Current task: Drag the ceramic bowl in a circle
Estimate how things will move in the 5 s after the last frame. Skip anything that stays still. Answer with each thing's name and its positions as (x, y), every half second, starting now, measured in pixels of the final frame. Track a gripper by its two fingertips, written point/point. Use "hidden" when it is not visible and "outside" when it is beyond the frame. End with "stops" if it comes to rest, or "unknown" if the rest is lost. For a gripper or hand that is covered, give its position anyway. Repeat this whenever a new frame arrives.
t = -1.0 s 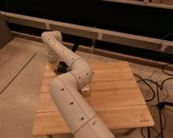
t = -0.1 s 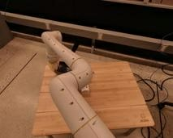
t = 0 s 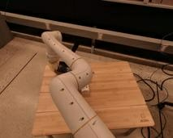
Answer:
dark ceramic bowl: (62, 68) (62, 68) (59, 69) hidden hidden hidden (69, 68) (68, 67) stops
robot's right gripper: (54, 72)/(55, 71) (54, 72)/(55, 71) (50, 72)/(50, 71) (43, 76)/(44, 75) (50, 77)/(51, 76) (60, 75)/(60, 75) (61, 69)/(62, 69) (61, 69)/(61, 68) (61, 69)/(61, 68) (61, 69)/(61, 68) (58, 71)/(65, 67)

